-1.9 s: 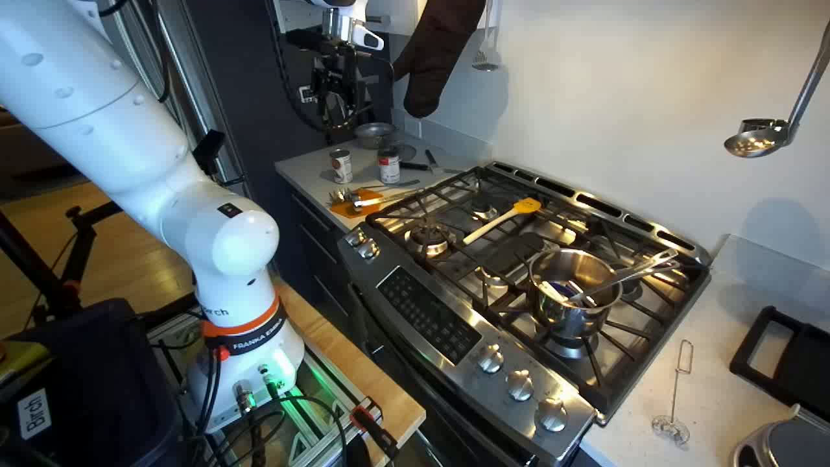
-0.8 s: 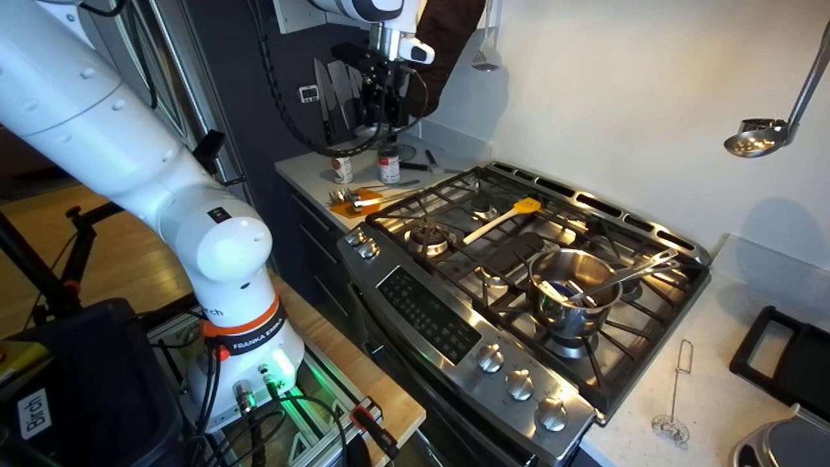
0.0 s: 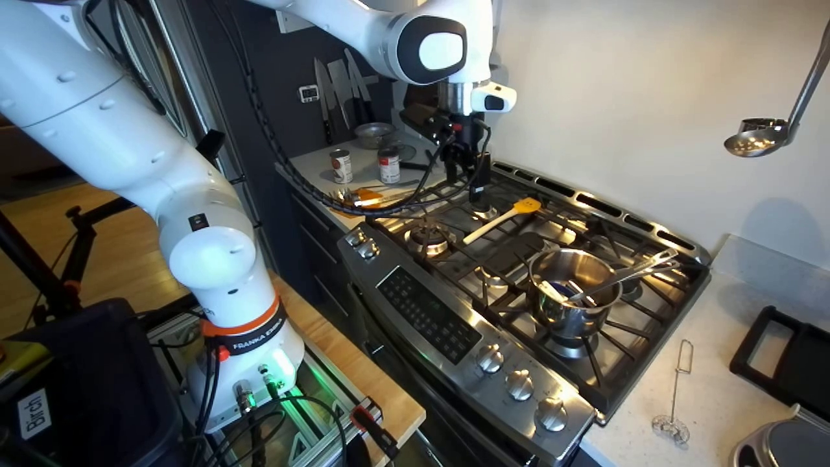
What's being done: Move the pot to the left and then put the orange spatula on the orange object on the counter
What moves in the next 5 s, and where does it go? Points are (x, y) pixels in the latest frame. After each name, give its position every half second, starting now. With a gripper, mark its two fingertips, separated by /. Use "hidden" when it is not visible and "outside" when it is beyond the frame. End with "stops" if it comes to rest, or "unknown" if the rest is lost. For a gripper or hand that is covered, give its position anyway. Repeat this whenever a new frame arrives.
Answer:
steel pot: (573, 291) (573, 291) (573, 291) (573, 291) (573, 291) (573, 291) (572, 291) (572, 291) (548, 248) (502, 192) (457, 163)
gripper: (476, 202)/(454, 186) (479, 200)/(456, 184) (509, 216)/(485, 198) (537, 237)/(510, 219) (555, 256)/(527, 236) (557, 266)/(538, 252) (549, 266)/(547, 265) (544, 266)/(542, 265) (515, 232)/(513, 232) (471, 182)/(469, 181) (423, 160)/(422, 161)

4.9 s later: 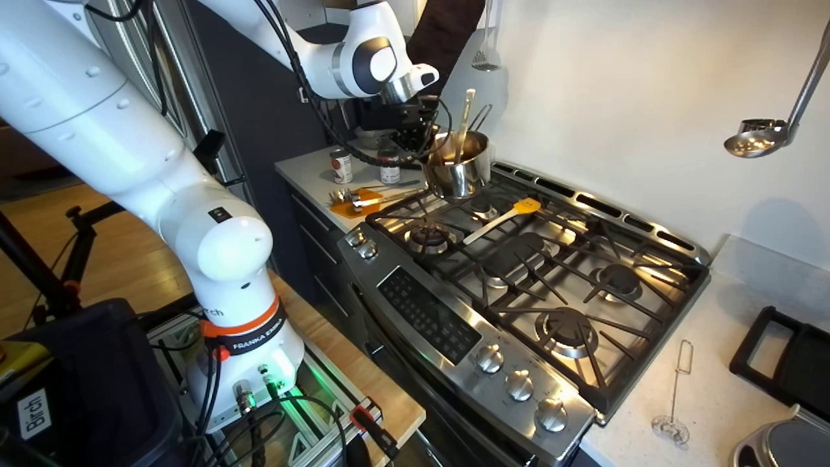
steel pot: (458, 162) (448, 166) (431, 175) (421, 186) (424, 195) stops
gripper: (428, 162)/(426, 162) (420, 159)/(418, 160) (400, 177)/(398, 177) (394, 186)/(393, 186) (398, 193)/(396, 193) (405, 193)/(398, 194) (419, 183)/(395, 184) (426, 173)/(397, 166) (444, 185)/(417, 172) (454, 182)/(428, 169) (504, 197)/(479, 184)

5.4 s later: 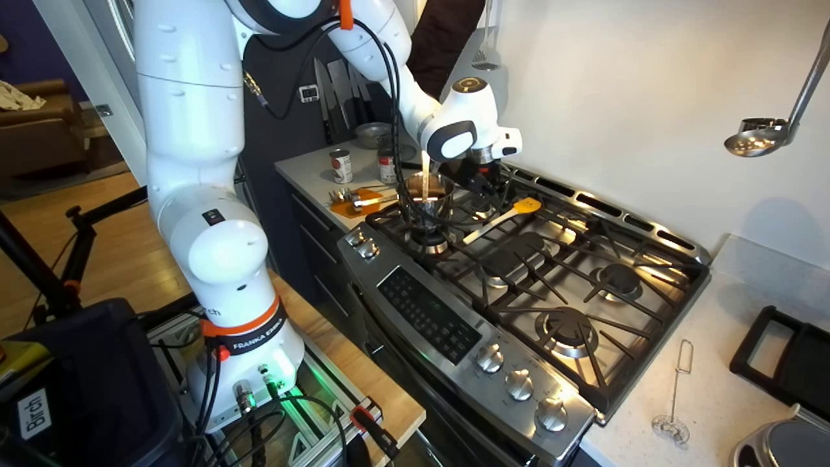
orange spatula with wooden handle: (506, 218) (506, 218) (506, 218) (506, 218) (503, 211) (482, 184) (434, 153) (381, 112) (372, 121) (364, 135) (359, 150)
gripper: (506, 206)/(482, 193) (504, 213)/(481, 200) (505, 221)/(492, 213) (505, 226)/(495, 220) (505, 221)/(501, 219) (478, 191)/(474, 188) (432, 162)/(428, 159) (376, 121)/(370, 119) (380, 124)/(374, 122) (348, 145)/(342, 142) (351, 157)/(347, 154)

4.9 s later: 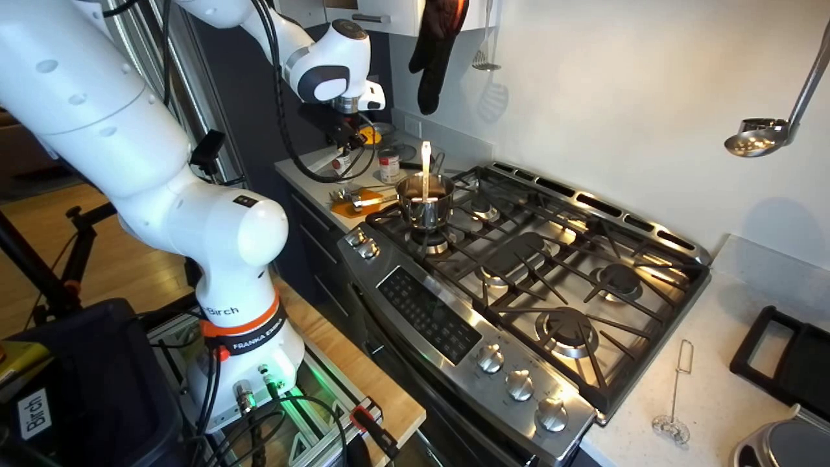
orange spatula with wooden handle: (357, 147) (365, 159) (371, 165) (373, 166) (375, 174) (378, 185) stops
gripper: (346, 154)/(342, 151) (361, 162)/(357, 159) (365, 170)/(362, 167) (367, 170)/(364, 167) (369, 176)/(367, 173) (373, 185)/(372, 182) (375, 192)/(373, 190) (376, 190)/(374, 189) (377, 192)/(373, 187) (381, 184)/(372, 175) (383, 178)/(370, 169)

